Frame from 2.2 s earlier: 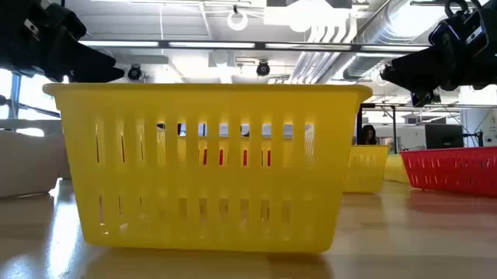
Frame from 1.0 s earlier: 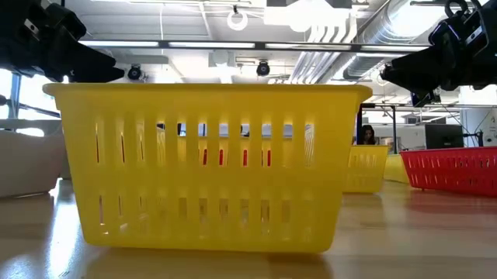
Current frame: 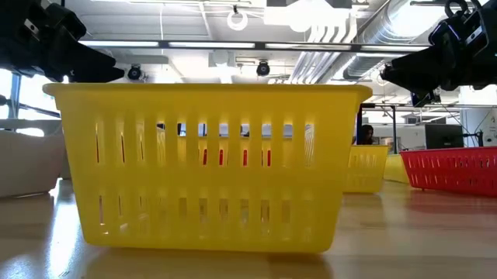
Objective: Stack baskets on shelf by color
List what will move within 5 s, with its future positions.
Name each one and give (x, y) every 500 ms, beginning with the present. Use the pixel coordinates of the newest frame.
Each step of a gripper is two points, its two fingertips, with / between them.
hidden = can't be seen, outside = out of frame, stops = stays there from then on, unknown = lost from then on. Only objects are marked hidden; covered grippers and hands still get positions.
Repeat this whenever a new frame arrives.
yellow slotted basket: (343, 169) (343, 169) (343, 169) (343, 169) (343, 169) (343, 169) (343, 169) (343, 169) (345, 168) (348, 162) (342, 129)
robot's right gripper: (389, 67)/(382, 78) (389, 67)/(382, 78) (389, 67)/(382, 77) (382, 54)/(378, 69) (387, 12)/(382, 28) (358, 15)/(357, 31) (344, 14)/(340, 32) (342, 87)/(338, 99) (354, 155)/(349, 160) (354, 170)/(354, 170) (342, 119)/(342, 119)

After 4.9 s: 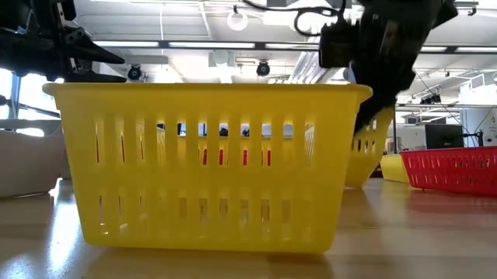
yellow slotted basket: (348, 144) (316, 66) (304, 54) (312, 97) (308, 130) (305, 148) (303, 153) stops
robot's right gripper: (345, 133)/(345, 133) (311, 54)/(311, 54) (301, 49)/(301, 49) (315, 94)/(315, 94) (319, 127)/(319, 127) (323, 146)/(323, 146) (324, 147)/(324, 147) (321, 145)/(321, 145) (321, 145)/(321, 145) (320, 145)/(320, 145) (317, 143)/(317, 143)

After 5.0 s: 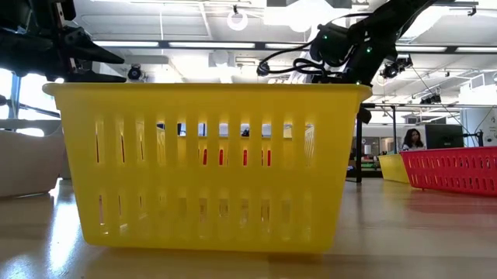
robot's left gripper: (126, 79)/(124, 64) (126, 79)/(124, 64) (126, 79)/(124, 63) (127, 68)/(123, 52) (124, 26)/(118, 9) (138, 35)/(133, 22) (135, 78)/(129, 67) (133, 112)/(127, 105) (130, 145)/(124, 143) (124, 162)/(122, 162) (119, 155)/(119, 155)
robot's right gripper: (317, 143)/(317, 143) (319, 142)/(317, 140) (320, 134)/(319, 132) (309, 107)/(310, 105) (298, 83)/(301, 84) (297, 76)/(300, 77) (302, 79)/(304, 80) stops

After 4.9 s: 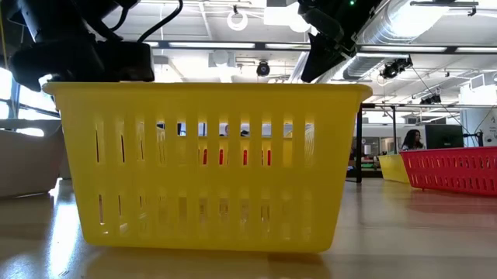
red slotted basket: (140, 170) (143, 141) (152, 75) (181, 48) (193, 71) (200, 103) (203, 123) (203, 124) (203, 127) (203, 136) (203, 146)
robot's left gripper: (120, 159)/(119, 159) (119, 123)/(119, 123) (130, 61)/(130, 61) (170, 29)/(170, 29) (192, 87)/(192, 87) (199, 116)/(199, 116) (200, 126)/(200, 126) (198, 129)/(198, 129) (196, 130)/(196, 130) stops

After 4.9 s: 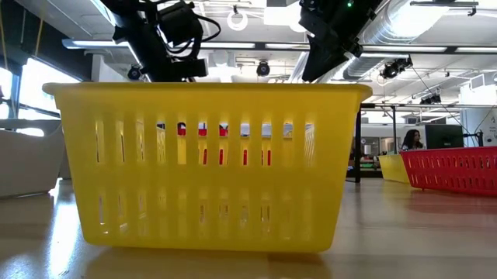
robot's left gripper: (195, 128)/(194, 131) (194, 126)/(193, 130) (198, 112)/(197, 114) (194, 69)/(193, 67) (175, 53)/(172, 47) (173, 52)/(171, 44) (161, 63)/(161, 54) stops
robot's right gripper: (304, 80)/(307, 81) (303, 80)/(307, 81) (303, 80)/(307, 81) (303, 59)/(306, 64) outside outside outside outside outside outside outside

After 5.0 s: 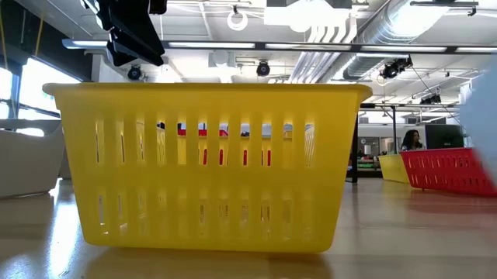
grey bin with handle holes: (491, 120) (384, 80) (278, 40) (255, 51) (256, 75) (256, 86) (254, 92) (255, 98) (259, 105) (265, 111) (263, 106)
robot's left gripper: (162, 63)/(163, 55) (162, 63)/(163, 55) (166, 65)/(165, 59) (167, 65)/(165, 60) (169, 67)/(169, 63) (171, 68)/(171, 65) stops
robot's right gripper: outside outside outside (249, 49)/(249, 49) (257, 77)/(257, 77) (254, 83)/(254, 83) (256, 94)/(256, 94) (252, 96)/(252, 96) (256, 104)/(256, 104) (265, 108)/(265, 108) (260, 98)/(260, 98)

